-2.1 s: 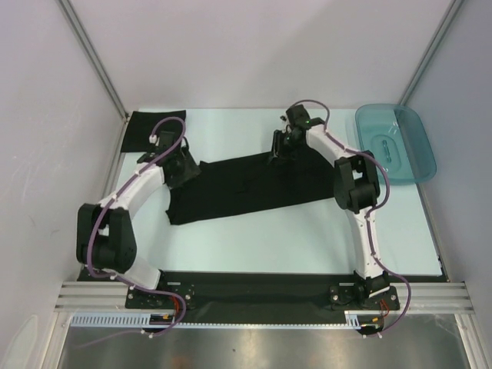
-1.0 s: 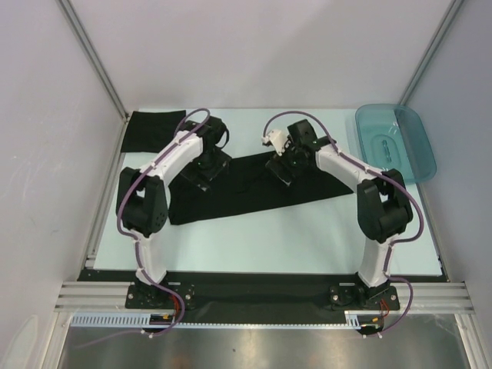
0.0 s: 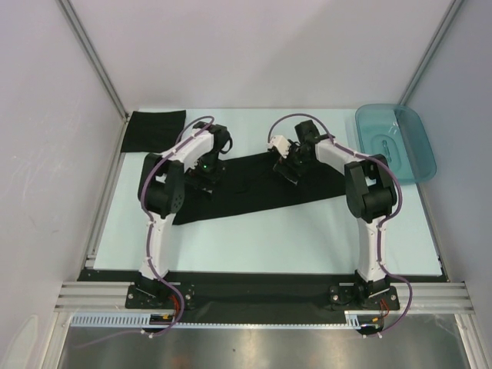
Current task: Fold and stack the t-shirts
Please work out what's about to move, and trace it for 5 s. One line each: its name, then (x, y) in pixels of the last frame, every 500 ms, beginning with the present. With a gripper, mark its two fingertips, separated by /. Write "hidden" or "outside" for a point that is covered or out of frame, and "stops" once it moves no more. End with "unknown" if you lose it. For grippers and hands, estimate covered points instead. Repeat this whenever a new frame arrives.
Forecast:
black t-shirt: (260, 185) (260, 185) (259, 185) (257, 187) (255, 191) (253, 194) stops
robot's left gripper: (210, 199)/(219, 182) (209, 199)/(219, 183) (205, 190)/(221, 181) (208, 183)/(224, 180) (210, 182)/(227, 178) (195, 176)/(216, 170) (171, 198)/(189, 187) (162, 216)/(172, 206) (164, 218)/(172, 209) (169, 209)/(169, 209) (170, 192)/(170, 192)
robot's right gripper: (285, 183)/(293, 166) (285, 184)/(295, 167) (284, 186)/(294, 172) (280, 196)/(293, 185) (268, 209)/(284, 200) (275, 210)/(293, 202) (298, 174)/(319, 171) (315, 174)/(331, 175) (315, 173)/(329, 174) (322, 173)/(322, 173) (335, 190)/(335, 190)

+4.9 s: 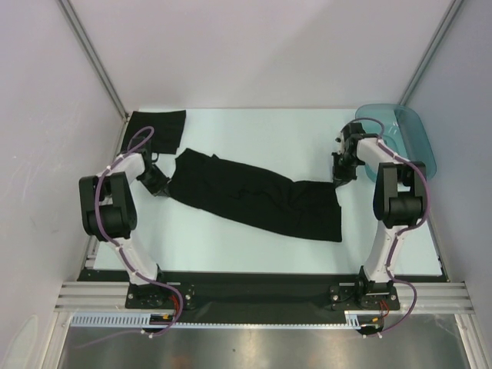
black t-shirt: (254, 196) (255, 199) (251, 209) (253, 211) (253, 211) (253, 211) (253, 211) (264, 202) (279, 192) (286, 188) (286, 188)
robot's left gripper: (169, 195)/(169, 195) (176, 175)/(176, 175) (179, 160)/(179, 160) (169, 169)/(176, 166) (173, 178)/(182, 170) (177, 180)/(184, 172) (176, 183)/(184, 175) (179, 183)/(187, 175) (213, 180)/(223, 174) (230, 234)/(242, 229) (251, 260)/(262, 258)
robot's right gripper: (334, 187)/(334, 187) (326, 217)/(326, 217) (309, 257)/(309, 257) (292, 181)/(313, 182) (250, 135)/(265, 130) (235, 146)/(244, 145) (229, 149)/(229, 149) (249, 139)/(249, 139) (301, 128)/(305, 129) (309, 134)/(332, 139) (318, 222)/(336, 228)

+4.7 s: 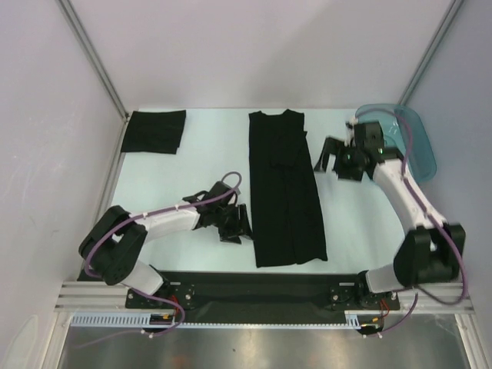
black t-shirt: (286, 188) (286, 188) (286, 188) (286, 188) (286, 188) (286, 188) (286, 189) (285, 190) (283, 181) (282, 169) (282, 166)
robot's left gripper: (241, 242)/(254, 239) (251, 269)/(262, 266) (257, 270)/(265, 266) (258, 267)/(258, 267) (254, 265)/(254, 265) (248, 264)/(261, 259) (254, 264)/(258, 263) (255, 264)/(255, 264) (252, 248)/(252, 248) (254, 181)/(254, 181) (248, 181)/(248, 181)
robot's right gripper: (314, 170)/(337, 177) (320, 223)/(335, 229) (321, 224)/(336, 231) (320, 247)/(333, 255) (321, 251)/(335, 261) (321, 249)/(332, 257) (323, 252)/(329, 256) (326, 257)/(326, 257) (324, 239)/(324, 239) (314, 184)/(314, 184) (312, 171)/(312, 171)

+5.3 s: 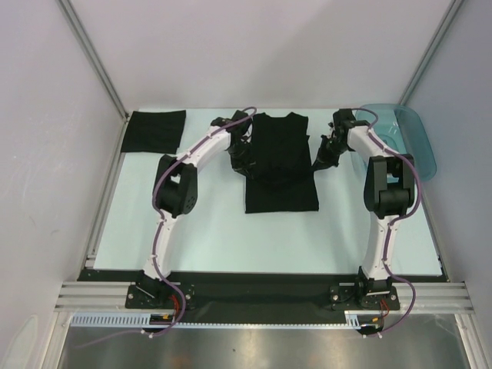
black t-shirt: (281, 164) (281, 164) (281, 164) (281, 164) (281, 164) (280, 171) (274, 187) stops
robot's left gripper: (251, 178)/(252, 178) (234, 174)/(250, 171) (230, 211)/(247, 207) (237, 213)/(251, 208) (246, 212)/(248, 211) (240, 221)/(240, 221) (227, 223)/(235, 222) (255, 212)/(255, 212) (252, 202)/(252, 202) (251, 181)/(251, 181) (248, 157)/(252, 156)
robot's right gripper: (313, 170)/(313, 170) (312, 165)/(325, 171) (313, 197)/(327, 204) (311, 204)/(322, 211) (316, 207)/(318, 208) (319, 217)/(319, 217) (321, 218)/(328, 221) (288, 203)/(288, 203) (289, 194)/(289, 194) (298, 180)/(298, 180) (304, 154)/(305, 154)

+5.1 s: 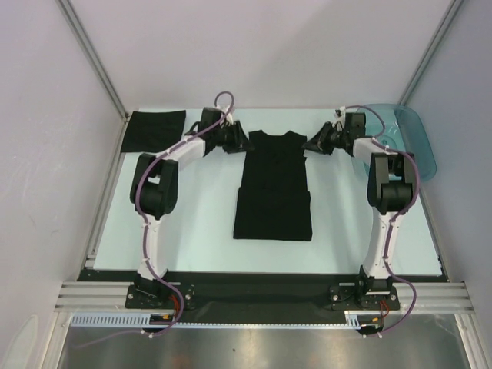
robot's left gripper: (248, 150)/(254, 148) (244, 133)/(253, 129) (247, 135)/(253, 132) (251, 135)/(251, 135) (242, 132)/(247, 128) (218, 147)/(231, 141) (214, 232)/(231, 227) (221, 241)/(237, 236) (228, 235)/(238, 230) (232, 233)/(240, 228) (237, 233)/(242, 229)
robot's right gripper: (303, 147)/(304, 148) (303, 135)/(309, 141) (304, 136)/(310, 140) (303, 138)/(305, 139) (305, 131)/(308, 134) (314, 137)/(325, 146) (311, 212)/(325, 220) (311, 228)/(323, 235) (309, 230)/(317, 236) (307, 227)/(314, 232) (308, 227)/(313, 231)

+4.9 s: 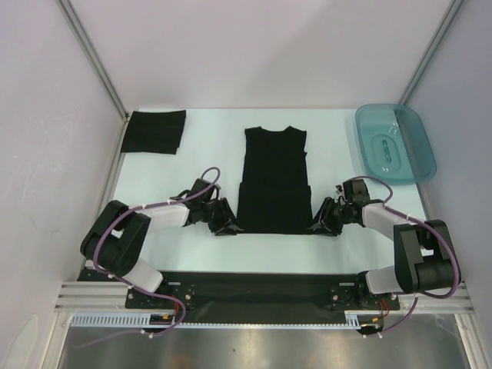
black t-shirt: (274, 181) (274, 181) (274, 181) (274, 183) (268, 195) (270, 176) (269, 170) (270, 167) (274, 158) (277, 154) (277, 154)
robot's left gripper: (236, 233)/(242, 229) (238, 232)/(240, 231) (238, 232)/(240, 231) (237, 232)/(237, 232) (227, 241)/(227, 241) (233, 181)/(233, 181) (237, 146)/(237, 146) (245, 146)/(245, 146) (246, 138)/(246, 138) (236, 127)/(248, 120) (256, 128)/(262, 126)
robot's right gripper: (307, 227)/(314, 231) (307, 227)/(312, 231) (307, 228)/(312, 232) (307, 233)/(307, 233) (307, 241)/(307, 241) (304, 183)/(304, 183) (298, 149)/(298, 149) (298, 149)/(298, 149) (302, 142)/(302, 142) (304, 129)/(308, 134) (294, 125)/(311, 135)

